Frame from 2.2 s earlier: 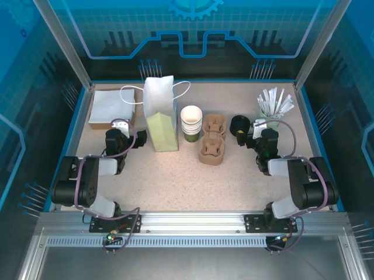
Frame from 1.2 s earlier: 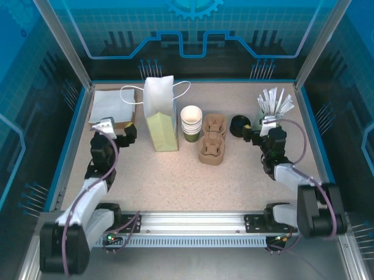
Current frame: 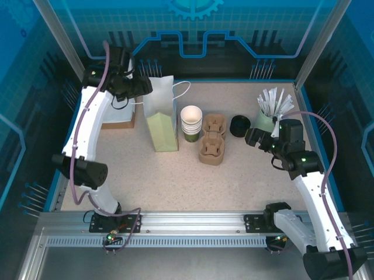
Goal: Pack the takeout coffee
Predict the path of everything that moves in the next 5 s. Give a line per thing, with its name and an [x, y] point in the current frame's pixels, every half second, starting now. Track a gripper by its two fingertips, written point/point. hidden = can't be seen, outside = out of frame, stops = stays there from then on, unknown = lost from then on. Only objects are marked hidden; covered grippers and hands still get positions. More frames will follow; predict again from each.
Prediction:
paper bag with handles: [161, 114] [160, 113] [154, 107] [142, 102] stops
brown cardboard cup carrier: [213, 139] [213, 139] [213, 139] [213, 139] [213, 139] [213, 139] [213, 139] [213, 139] [213, 137] [211, 123] [211, 117]
robot's left gripper: [130, 94]/[147, 89] [137, 93]/[148, 91] [137, 84]/[137, 84] [124, 79]/[128, 78] [117, 78]/[131, 75] [137, 100]/[152, 96] [159, 138]/[172, 131] [161, 138]/[174, 130] [161, 138]/[174, 130] [165, 131]/[178, 124] [174, 114]/[185, 109]
robot's right gripper: [250, 134]/[270, 140] [250, 135]/[270, 141] [250, 135]/[270, 141] [249, 135]/[270, 142] [249, 136]/[269, 142] [245, 137]/[265, 143] [219, 150]/[238, 152] [207, 163]/[226, 168] [199, 155]/[214, 162] [201, 135]/[216, 142] [212, 133]/[228, 137]

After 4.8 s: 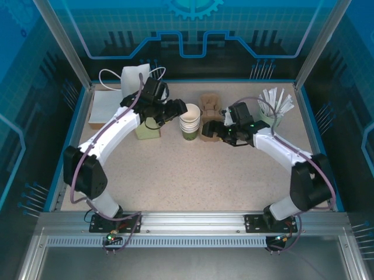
green paper cup: [189, 117] [189, 117] [190, 114] [190, 111] [186, 106] [187, 148] [187, 153] [188, 158] stops
robot's left gripper: [172, 119]/[185, 112] [177, 111]/[182, 109] [180, 108]/[180, 108] [180, 106]/[180, 106] [169, 96]/[169, 96] [175, 147]/[176, 147] [183, 150]/[183, 150] [171, 152]/[183, 151] [161, 142]/[179, 141] [160, 142]/[179, 141] [158, 141]/[178, 140]
robot's right gripper: [204, 132]/[219, 138] [228, 138]/[246, 142] [232, 144]/[251, 147] [235, 143]/[254, 146] [240, 141]/[259, 144] [239, 142]/[257, 144] [238, 142]/[256, 144] [235, 133]/[251, 133] [230, 123]/[240, 123] [229, 125]/[236, 125] [232, 125]/[234, 125]

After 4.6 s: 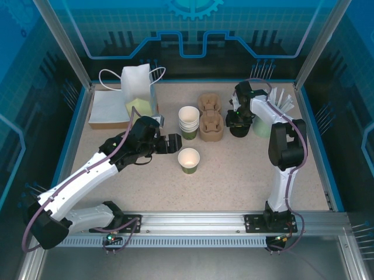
black cup lid: [240, 124] [243, 116] [240, 114] [230, 120] [229, 121] [227, 122] [226, 124] [226, 125] [226, 125] [223, 128] [220, 132]
robot's left gripper: [159, 142]/[179, 141] [158, 140]/[179, 139] [180, 117]/[195, 133] [211, 105]/[219, 131] [224, 110]/[228, 135] [225, 112]/[228, 133] [224, 114]/[226, 136] [224, 114]/[226, 136] [224, 115]/[226, 135] [219, 118]/[222, 138] [218, 125]/[220, 143]
robot's right gripper: [229, 126]/[235, 126] [233, 122]/[234, 122] [230, 109]/[231, 109] [229, 118]/[229, 118] [228, 118]/[228, 118] [225, 118]/[225, 118] [224, 121]/[224, 121] [224, 121]/[224, 122] [224, 121]/[224, 122] [223, 125]/[225, 128] [215, 135]/[222, 136]

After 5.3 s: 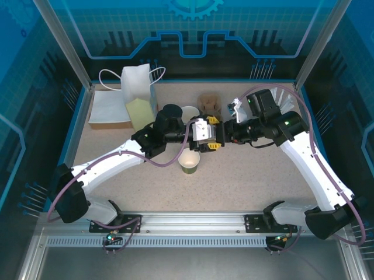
black cup lid: [220, 134] [224, 134] [222, 135] [220, 135] [220, 136] [219, 136] [218, 136] [205, 145] [194, 153] [189, 157] [189, 158]
robot's left gripper: [219, 125]/[220, 143] [217, 122]/[219, 145] [216, 121]/[218, 146] [218, 125]/[218, 148] [219, 125]/[219, 147] [219, 126]/[219, 147] [218, 127]/[218, 146] [203, 138]/[203, 156] [191, 144]/[190, 160] [190, 148]/[188, 163] [190, 150]/[188, 166]
robot's right gripper: [214, 137]/[221, 138] [220, 134]/[222, 135] [221, 135]/[222, 135] [221, 136]/[222, 137] [220, 137]/[220, 138] [218, 137]/[219, 138] [217, 137]/[220, 138] [232, 143]/[243, 145] [240, 158]/[260, 160] stops

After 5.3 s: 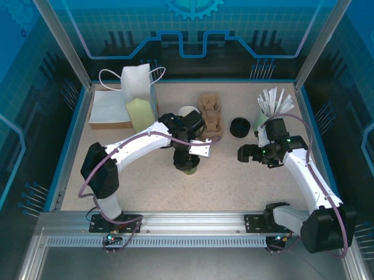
robot's left gripper: [190, 149]/[188, 167] [188, 134]/[190, 157] [166, 138]/[180, 142] [171, 152]/[180, 149] [171, 158]/[178, 156] [173, 160]/[179, 157] [174, 160]/[179, 158] [175, 160]/[180, 159] [172, 162]/[180, 159] [169, 161]/[180, 155] [165, 155]/[178, 147]
robot's right gripper: [241, 157]/[261, 159] [233, 156]/[251, 158] [203, 149]/[215, 149] [196, 155]/[206, 155] [195, 155]/[203, 155] [195, 157]/[203, 157] [195, 158]/[202, 158] [196, 158]/[202, 158] [196, 158]/[202, 157] [196, 158]/[202, 157] [190, 155]/[206, 155]

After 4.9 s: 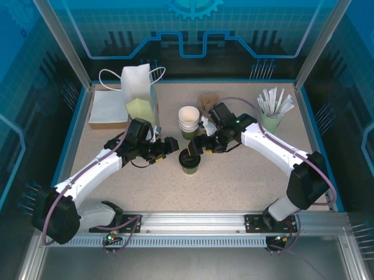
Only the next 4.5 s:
green paper cup: [189, 162] [187, 160] [179, 158] stops
black cup lid: [189, 158] [186, 157] [178, 155] stops
robot's left gripper: [166, 156]/[178, 149] [157, 151]/[171, 143] [151, 154]/[165, 145] [157, 156]/[168, 147] [159, 161]/[170, 153] [161, 160]/[170, 154] [161, 160]/[170, 154] [162, 160]/[171, 154] [159, 161]/[171, 153] [143, 149]/[159, 139]
robot's right gripper: [191, 153]/[206, 152] [183, 161]/[198, 161] [170, 149]/[184, 149] [180, 149]/[193, 148] [184, 156]/[195, 156] [182, 153]/[193, 153] [183, 154]/[192, 154] [184, 156]/[191, 155] [184, 153]/[195, 151] [177, 155]/[195, 145]

